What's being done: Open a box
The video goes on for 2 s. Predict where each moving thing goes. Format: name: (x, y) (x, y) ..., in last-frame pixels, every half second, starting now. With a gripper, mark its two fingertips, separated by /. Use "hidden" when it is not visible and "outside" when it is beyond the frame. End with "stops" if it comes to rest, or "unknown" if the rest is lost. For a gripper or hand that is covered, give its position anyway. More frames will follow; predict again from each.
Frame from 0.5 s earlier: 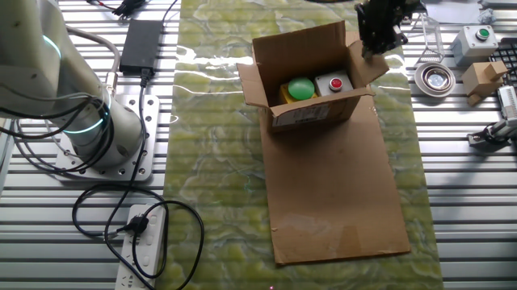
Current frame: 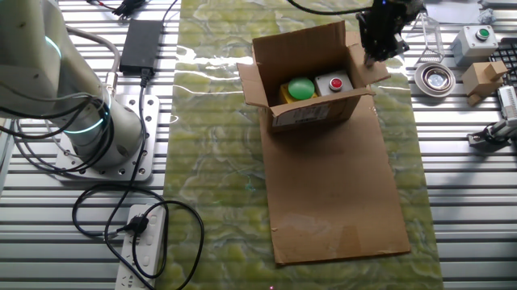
gripper: (369, 64)/(369, 64) (367, 72)/(367, 72) (366, 76)/(366, 76) (368, 66)/(368, 66) (327, 72)/(327, 72)

